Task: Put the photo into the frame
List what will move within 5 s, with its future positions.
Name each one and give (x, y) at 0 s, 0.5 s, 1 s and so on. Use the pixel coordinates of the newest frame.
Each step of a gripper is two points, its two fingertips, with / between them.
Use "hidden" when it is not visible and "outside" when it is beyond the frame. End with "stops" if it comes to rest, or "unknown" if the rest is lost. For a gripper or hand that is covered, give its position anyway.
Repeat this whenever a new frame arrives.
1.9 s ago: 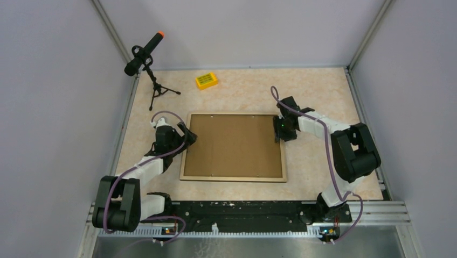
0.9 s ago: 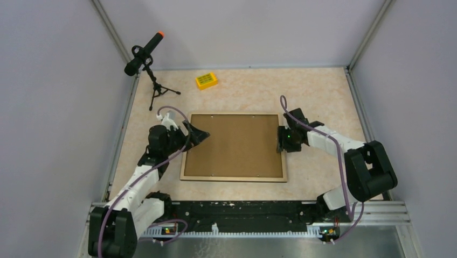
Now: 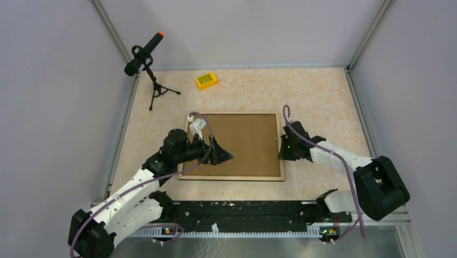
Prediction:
picture frame with landscape photo: (232, 145) (235, 142) (238, 135) (235, 134) (232, 132) (230, 132) (233, 139) (234, 143) stops
robot's left gripper: (220, 153)/(232, 155) (218, 157)/(231, 159) (211, 151)/(225, 153) (211, 146)/(225, 149) (208, 143)/(223, 148) (210, 145)/(225, 149) (223, 149)/(235, 153) (234, 155)/(245, 161) (251, 165)/(266, 176) (261, 156)/(275, 170) (252, 152)/(261, 163)
robot's right gripper: (280, 157)/(282, 157) (283, 149)/(284, 149) (274, 130)/(294, 131) (275, 158)/(287, 172) (275, 155)/(279, 164) (278, 139)/(278, 140) (278, 129)/(279, 129) (278, 129)/(279, 129) (280, 137)/(280, 138) (283, 140)/(284, 141) (282, 143)/(283, 144)

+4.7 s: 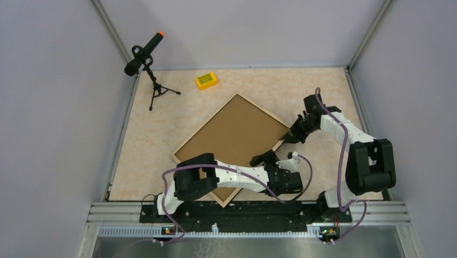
picture frame with landscape photo: (231, 143) (231, 144) (232, 143) (234, 132) (229, 133) (229, 140) (233, 142) (239, 143) (241, 147) (234, 145) (231, 147)
robot's left gripper: (254, 157)/(265, 171) (255, 154)/(257, 158) (259, 145)/(262, 149) (233, 99)/(238, 101) (208, 104)/(212, 102) (199, 124)/(201, 122) (203, 133)/(205, 131) (205, 148)/(208, 145) (211, 169)/(217, 163) (209, 173)/(220, 162) (197, 168)/(208, 154)
robot's right gripper: (282, 141)/(283, 141) (281, 140)/(282, 141) (297, 96)/(315, 106) (307, 98)/(326, 107) (279, 129)/(295, 137) (266, 143)/(280, 149) (262, 132)/(270, 136) (259, 116)/(265, 119) (238, 106)/(244, 108) (216, 105)/(223, 105) (216, 99)/(233, 96)

